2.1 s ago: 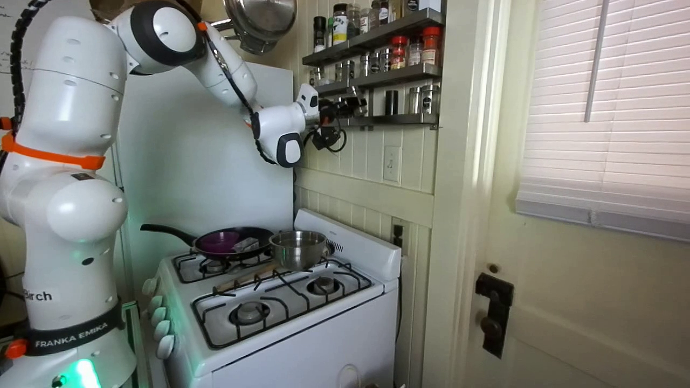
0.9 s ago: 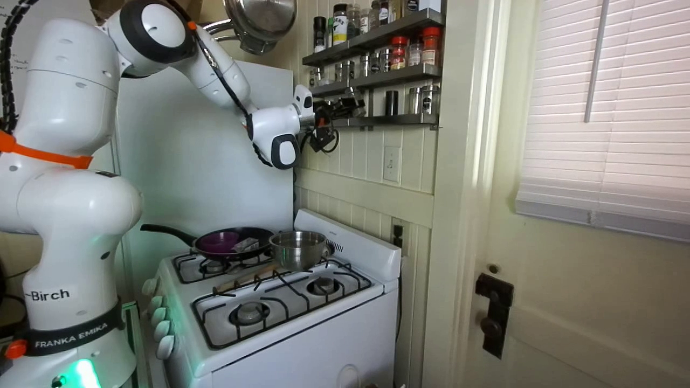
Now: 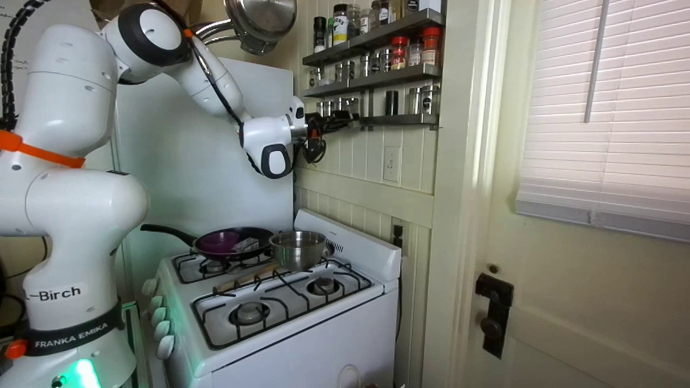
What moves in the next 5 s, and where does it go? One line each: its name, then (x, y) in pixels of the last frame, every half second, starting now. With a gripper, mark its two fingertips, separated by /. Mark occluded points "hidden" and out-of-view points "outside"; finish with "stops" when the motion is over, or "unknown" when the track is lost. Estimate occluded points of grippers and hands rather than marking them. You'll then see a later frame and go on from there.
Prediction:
small glass spice jar: (358, 115) (349, 134) (341, 149) (341, 149) (343, 150) (337, 151) (312, 165) (310, 184) (306, 201) (301, 216) (297, 229)
gripper: (358, 118)/(353, 123) (354, 135)/(350, 141) (347, 152)/(344, 157) (347, 153)/(343, 157) (349, 155)/(345, 158) (342, 158)/(338, 158) (316, 172)/(312, 169) (314, 194)/(308, 190) (308, 208)/(303, 203) (301, 226)/(296, 219) (297, 237)/(292, 230)

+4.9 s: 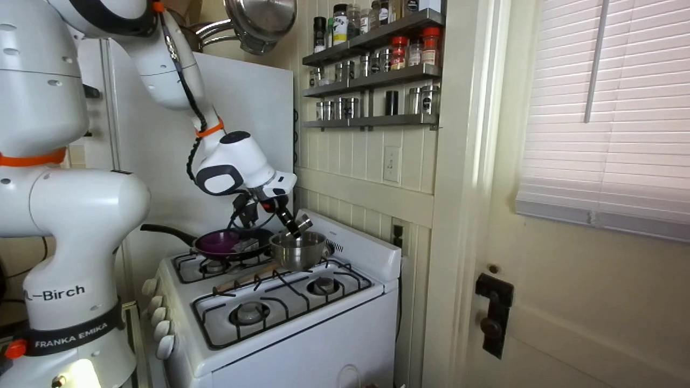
small glass spice jar: (298, 227) (295, 234) (295, 234) (298, 238) (304, 237) (307, 238) (304, 242) (299, 246) (294, 251) stops
gripper: (297, 236)/(292, 229) (294, 242)/(288, 236) (294, 241)/(289, 234) (294, 247)/(288, 241) (303, 244)/(298, 238) (306, 249)/(300, 243) (301, 250)/(294, 246) (300, 252)/(293, 248) (298, 263)/(285, 258) (302, 248)/(288, 243) (303, 229)/(290, 225)

